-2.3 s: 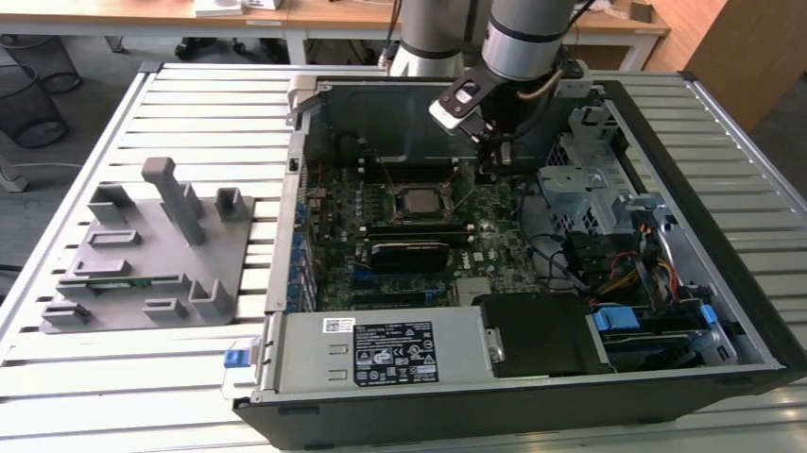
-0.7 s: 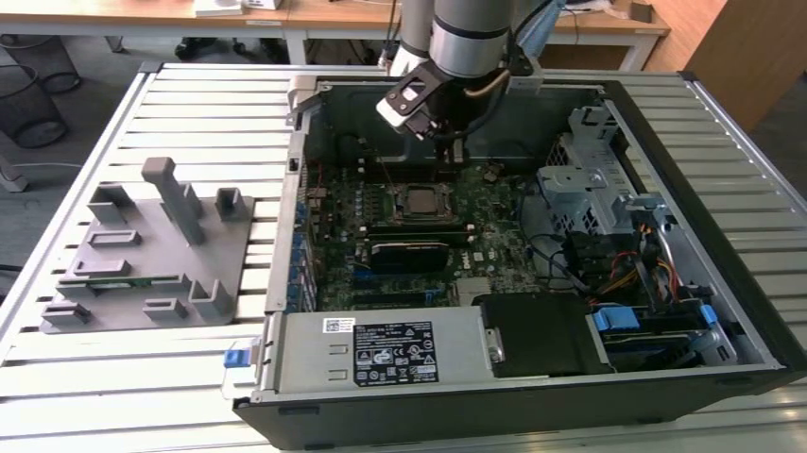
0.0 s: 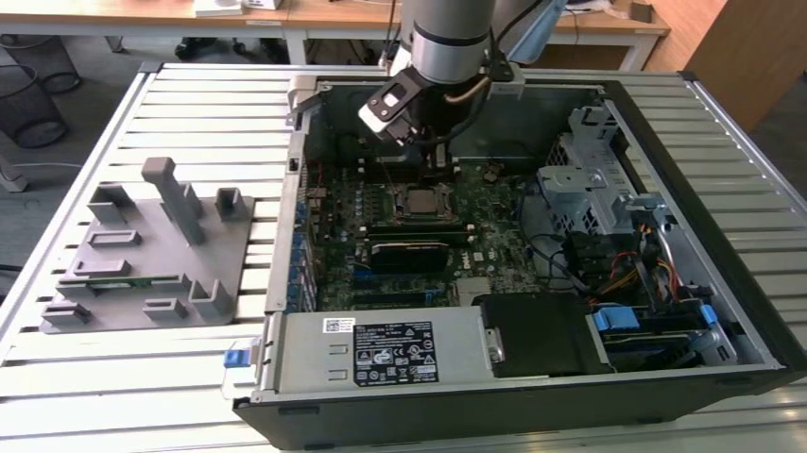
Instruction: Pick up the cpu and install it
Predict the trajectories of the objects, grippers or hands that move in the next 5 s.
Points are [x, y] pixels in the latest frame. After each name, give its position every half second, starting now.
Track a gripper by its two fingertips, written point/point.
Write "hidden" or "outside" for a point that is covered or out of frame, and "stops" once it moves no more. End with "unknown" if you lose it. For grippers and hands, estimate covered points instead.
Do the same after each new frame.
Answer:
metal CPU socket lever: [440, 194] [436, 196] [432, 199] [428, 204] [426, 209] stops
gripper: [425, 190]/[425, 190] [417, 194]/[417, 194] [412, 197]/[412, 197] [410, 200]/[410, 200] [407, 203]/[407, 203] [406, 206]/[406, 206] [406, 204]/[406, 204] [407, 199]/[407, 199] [415, 199]/[415, 199] [425, 199]/[425, 199] [430, 200]/[430, 199]

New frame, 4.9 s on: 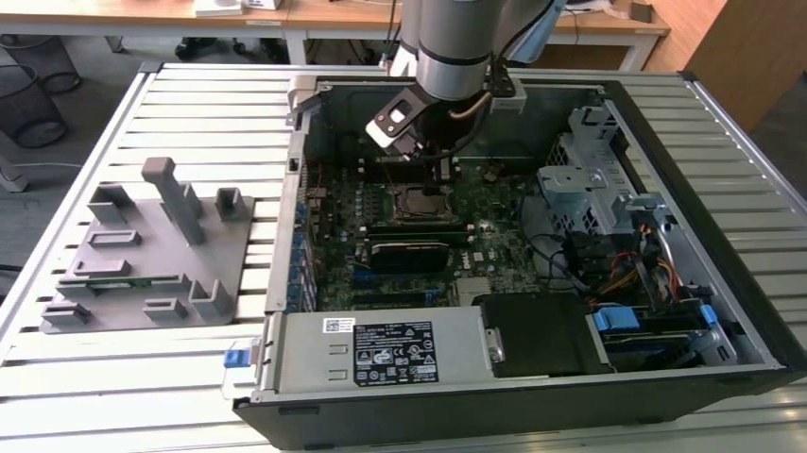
gripper: [430, 200]/[430, 199] [430, 199]/[430, 199] [430, 197]/[430, 197] [430, 195]/[430, 195] [429, 195]/[429, 195] [429, 195]/[429, 195] [428, 195]/[428, 195] [412, 196]/[412, 195] [412, 190]/[412, 190] [413, 179]/[413, 179] [413, 178]/[413, 177]

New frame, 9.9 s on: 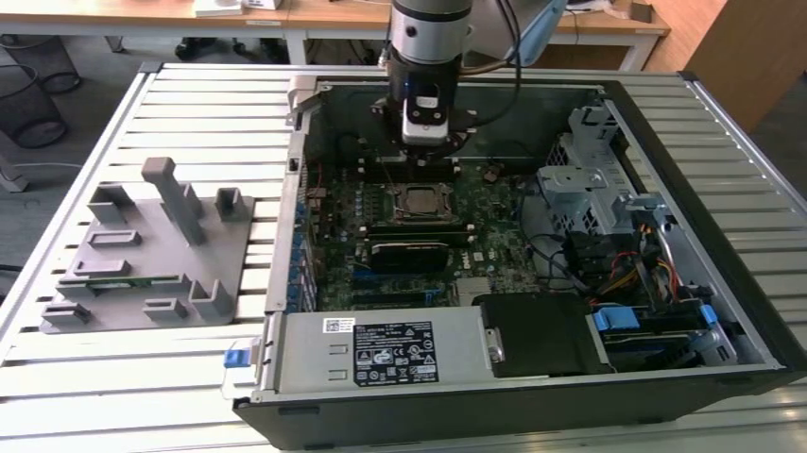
gripper: [412, 181]/[412, 181] [411, 181]/[411, 181] [411, 181]/[410, 181] [411, 181]/[410, 181] [406, 181]/[406, 181] [398, 182]/[398, 182] [398, 182]/[398, 182] [392, 178]/[392, 178] [389, 178]/[389, 178] [387, 179]/[387, 179] [377, 179]/[377, 179]

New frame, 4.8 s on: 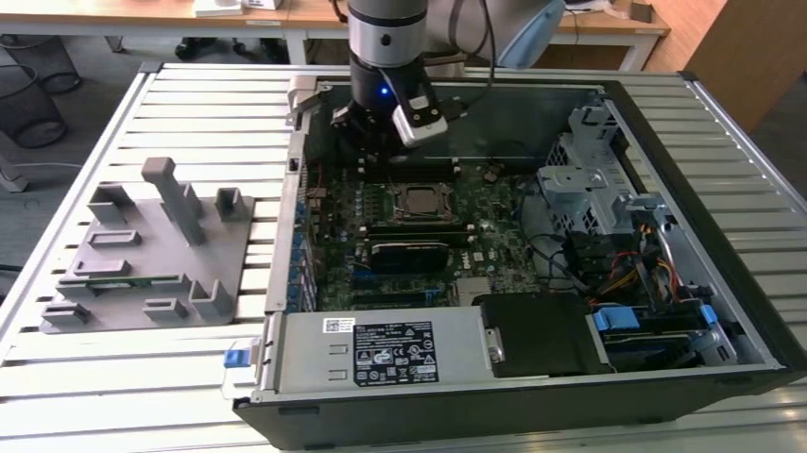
metal CPU socket lever: [386, 172] [386, 172] [386, 172] [386, 172] [386, 172] [388, 171] [396, 171] [412, 174] stops
gripper: [381, 179]/[381, 179] [373, 179]/[373, 179] [369, 174]/[369, 174] [368, 170]/[368, 170] [368, 168]/[368, 168] [372, 168]/[372, 168] [384, 167]/[384, 167] [398, 166]/[398, 166] stops

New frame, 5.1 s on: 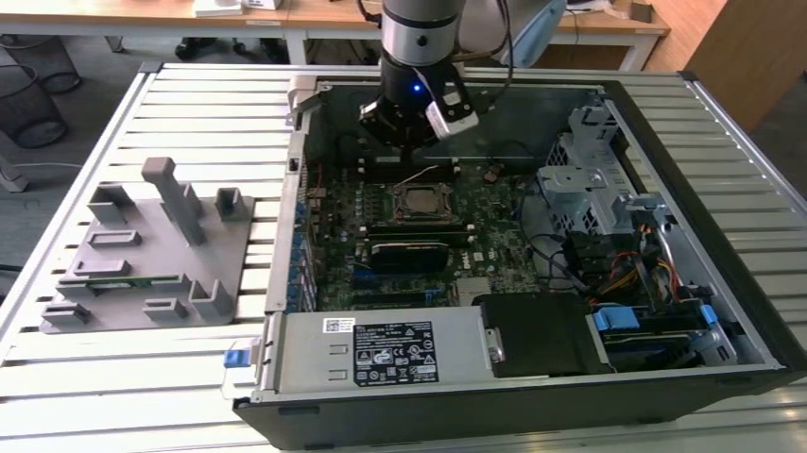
gripper: [404, 170]/[403, 170] [407, 170]/[407, 170] [410, 172]/[409, 172] [411, 173]/[410, 173] [411, 174]/[411, 174] [412, 173]/[412, 173] [413, 174]/[413, 174] [415, 174]/[414, 174] [417, 175]/[416, 175] stops

